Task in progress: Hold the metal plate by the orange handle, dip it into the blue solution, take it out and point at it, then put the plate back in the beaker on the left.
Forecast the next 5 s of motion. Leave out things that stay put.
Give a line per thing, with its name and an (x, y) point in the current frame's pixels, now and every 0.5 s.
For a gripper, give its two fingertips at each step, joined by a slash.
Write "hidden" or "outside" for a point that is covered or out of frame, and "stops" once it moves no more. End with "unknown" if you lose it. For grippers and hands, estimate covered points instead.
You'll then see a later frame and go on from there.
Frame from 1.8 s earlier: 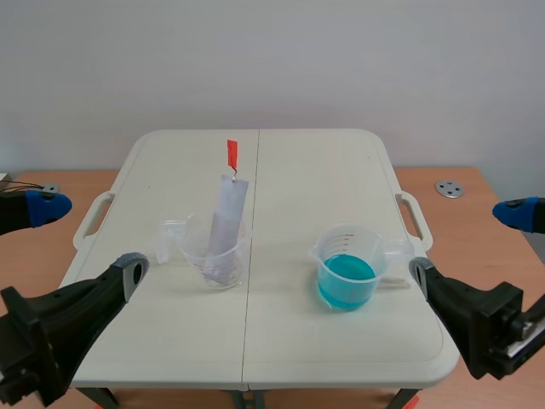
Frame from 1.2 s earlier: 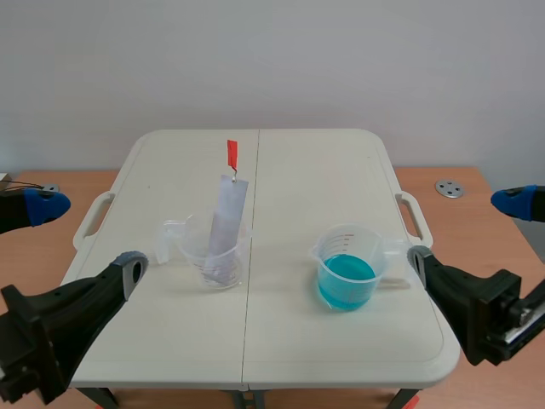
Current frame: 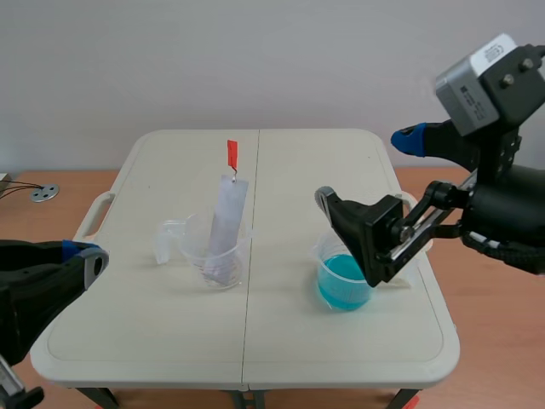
metal plate with orange handle: (227, 223) (227, 223) (227, 223) (227, 223) (227, 223) (227, 223) (226, 223) (220, 223) (208, 222) (195, 211) (179, 168)
robot's left gripper: (98, 257)/(98, 257) outside outside outside outside outside outside outside outside outside outside
robot's right gripper: (328, 192)/(398, 144) (283, 177)/(349, 140) (250, 170)/(311, 143) (213, 166)/(271, 143) (189, 170)/(247, 148) (187, 173)/(236, 155) (198, 169)/(226, 158) (207, 159)/(214, 157) (188, 159)/(189, 159) (173, 149)/(174, 149) (155, 99)/(155, 98)

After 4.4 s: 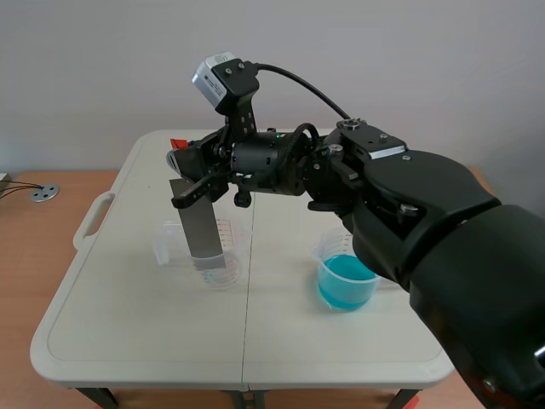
metal plate with orange handle: (197, 216) (181, 174) (180, 135) (219, 109) (266, 93) (333, 105) (378, 114) (390, 118) (390, 121) (391, 126) (391, 126)
robot's left gripper: outside outside outside outside outside (11, 343)/(11, 343) (106, 253)/(106, 253) (213, 230)/(213, 230) (262, 230)/(262, 230) (295, 208)/(295, 208) (333, 209)/(333, 209)
robot's right gripper: (174, 155)/(174, 155) (155, 105)/(156, 105) (135, 41)/(136, 40) outside outside (330, 6)/(331, 5) (397, 11)/(398, 10) (401, 19)/(402, 18) (402, 32)/(402, 31) stops

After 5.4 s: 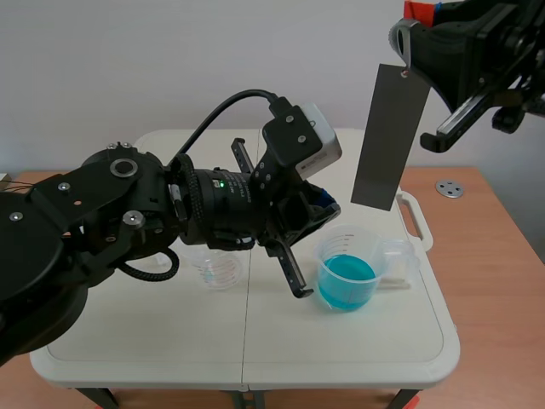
metal plate with orange handle: (391, 126) (391, 126) (388, 140) (385, 156) (373, 190) (358, 226) (357, 230) (357, 234) (357, 237) (357, 237) (355, 230)
robot's left gripper: (334, 209)/(334, 209) (238, 236)/(238, 236) (57, 293)/(57, 293) outside outside outside outside outside outside outside outside
robot's right gripper: (402, 32)/(402, 31) (402, 32)/(402, 31) (402, 32)/(402, 31) (394, 72)/(395, 72) (376, 114)/(377, 114) (360, 165)/(361, 164) (360, 186)/(361, 185) (360, 186)/(361, 185) (360, 186)/(361, 186) (360, 187)/(361, 186) (360, 182)/(361, 182)

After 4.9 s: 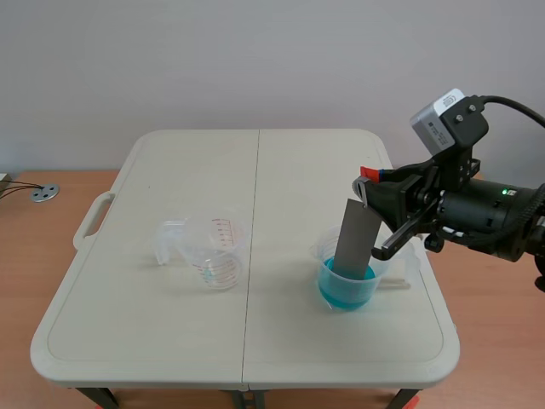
metal plate with orange handle: (357, 237) (350, 204) (346, 176) (348, 163) (347, 130) (354, 120) (354, 119) (355, 118) (355, 118) (349, 106) (315, 92)
robot's left gripper: outside outside outside outside (15, 231)/(15, 231) (146, 228)/(146, 228) (244, 198)/(244, 198) (286, 196)/(286, 196) (257, 182)/(257, 182) (28, 182)/(28, 182) outside
robot's right gripper: (360, 184)/(361, 184) (352, 142)/(352, 142) (343, 100)/(343, 99) (354, 69)/(355, 68) (354, 23)/(355, 22) (360, 15)/(361, 14) (360, 15)/(361, 14) (360, 15)/(361, 14) (360, 15)/(361, 14) (359, 10)/(360, 9) outside

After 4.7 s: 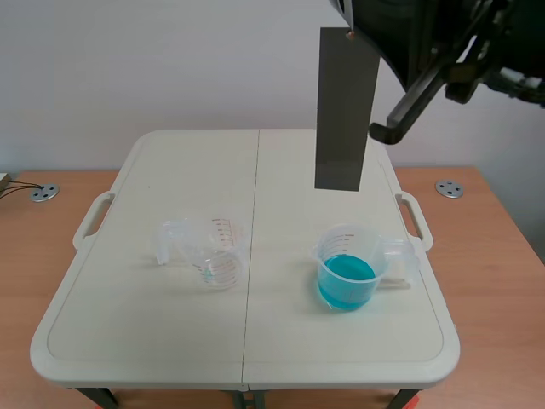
metal plate with orange handle: (345, 97) (295, 89) (252, 88) (223, 104) (196, 124) (184, 142) (192, 156) (201, 175) (210, 208) (210, 219) (209, 221)
robot's right gripper: outside outside outside (186, 7)/(187, 6) (162, 31)/(162, 30) (154, 54)/(154, 53) (163, 68)/(163, 67) (175, 114)/(175, 114) (191, 150)/(191, 150) (196, 164)/(197, 163) (195, 165)/(198, 164)

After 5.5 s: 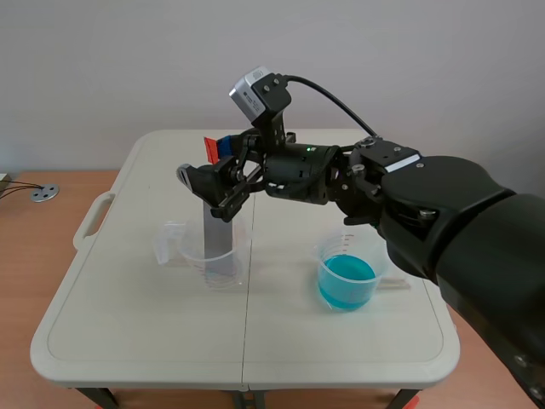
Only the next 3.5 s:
robot's left gripper: outside outside outside outside outside outside/(19, 163) (32, 153)/(112, 202) (44, 149)/(122, 197)
robot's right gripper: (183, 168)/(212, 147) (174, 165)/(223, 132) (214, 157)/(262, 123) (245, 153)/(305, 108) (262, 185)/(336, 133) (288, 228)/(366, 166) (284, 241)/(366, 176) (284, 241)/(366, 175)

